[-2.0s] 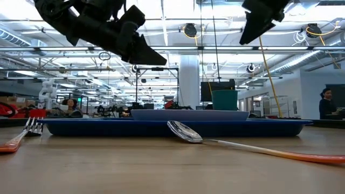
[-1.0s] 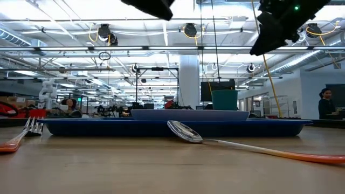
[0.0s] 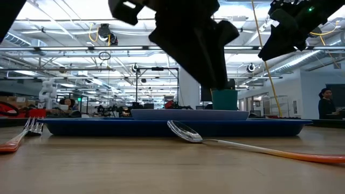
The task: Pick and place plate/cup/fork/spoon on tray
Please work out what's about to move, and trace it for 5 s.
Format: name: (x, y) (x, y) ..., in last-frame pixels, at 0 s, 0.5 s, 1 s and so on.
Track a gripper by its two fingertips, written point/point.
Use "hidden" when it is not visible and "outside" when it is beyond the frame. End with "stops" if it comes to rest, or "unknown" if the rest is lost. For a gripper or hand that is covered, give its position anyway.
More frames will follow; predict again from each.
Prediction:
spoon with orange handle: (252, 148) (252, 148) (250, 148) (250, 148) (246, 148) (243, 147) (235, 148) (223, 130) (194, 69) (164, 50) (150, 57)
robot's left gripper: (223, 87)/(211, 86) (238, 114)/(226, 115) (228, 140)/(216, 145) (224, 143)/(213, 148) (223, 144)/(212, 149) (215, 147)/(214, 148) (211, 149)/(210, 150) (196, 123)/(195, 123) (175, 67)/(175, 67) (152, 52)/(152, 52) (138, 60)/(138, 60)

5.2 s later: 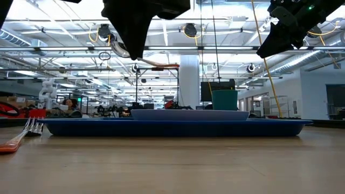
spoon with orange handle: (144, 60) (172, 47) (181, 18) (157, 22) (138, 40) (126, 62) (129, 71) (121, 78) (118, 82) (110, 104) (113, 108)
robot's left gripper: (138, 59)/(138, 59) (199, 28)/(199, 27) (165, 30)/(164, 30) (160, 5)/(160, 5) (127, 53)/(126, 53) (119, 68)/(119, 68) (127, 74)/(126, 74) (120, 80)/(120, 80) (120, 83)/(119, 83) (112, 97)/(110, 98) (118, 107)/(118, 107)

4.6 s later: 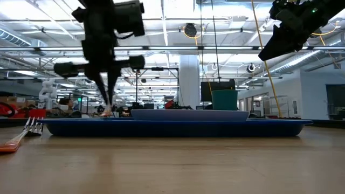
spoon with orange handle: (108, 109) (115, 108) (119, 108) (119, 115) (119, 120) (119, 121) (118, 123) stops
robot's left gripper: (108, 104)/(107, 104) (119, 107)/(118, 107) (121, 107)/(120, 107) (119, 117)/(118, 117) (122, 119)/(120, 120) (122, 119)/(119, 120) (123, 119)/(119, 120) (129, 118)/(118, 120) (129, 118)/(117, 120) (126, 118)/(115, 121) (123, 115)/(120, 118)

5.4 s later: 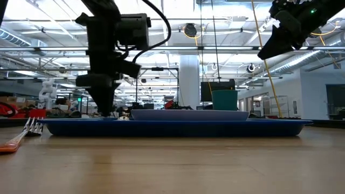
robot's left gripper: (110, 113)/(107, 116) (115, 111)/(114, 114) (115, 119)/(113, 122) (117, 120)/(115, 124) (114, 118)/(110, 122) (97, 97)/(93, 99) (90, 89)/(75, 89) (64, 81)/(37, 83) (49, 105)/(19, 107) (58, 103)/(30, 106) (75, 98)/(53, 99)
robot's right gripper: (259, 56)/(261, 58) (256, 53)/(259, 55) (256, 53)/(258, 55) (255, 52)/(258, 54) (255, 52)/(258, 54) (256, 52)/(258, 54) (252, 47)/(254, 49) (249, 41)/(250, 44) stops

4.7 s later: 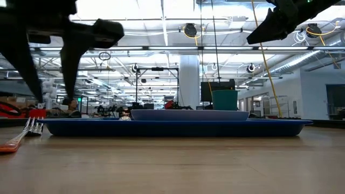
robot's left gripper: (71, 100)/(43, 103) (67, 103)/(50, 103) (90, 103)/(99, 97) (135, 85)/(146, 72) (72, 107)/(72, 105) (19, 114)/(12, 117) outside outside outside outside (34, 101)/(10, 102)
robot's right gripper: (248, 39)/(249, 42) (248, 39)/(249, 42) (248, 39)/(249, 42) (246, 37)/(247, 39) (243, 30)/(244, 32) (244, 33)/(245, 35) (241, 27)/(243, 28) (238, 12)/(240, 14) (240, 21)/(241, 23) (247, 39)/(248, 40) (241, 24)/(243, 26)

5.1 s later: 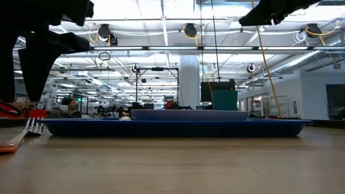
fork with orange handle: (19, 137) (19, 137) (18, 137) (13, 125) (31, 102) (88, 90) (120, 87) (129, 88) (128, 89) (120, 91) (122, 90)
robot's left gripper: (36, 102)/(10, 103) (35, 119)/(5, 123) (37, 146)/(8, 152) (9, 151)/(6, 152) (17, 87)/(13, 87) (91, 81)/(89, 81) (122, 89)/(121, 89) (125, 90)/(124, 90) (125, 91)/(124, 91) (117, 91)/(115, 91) (120, 91)/(116, 91)

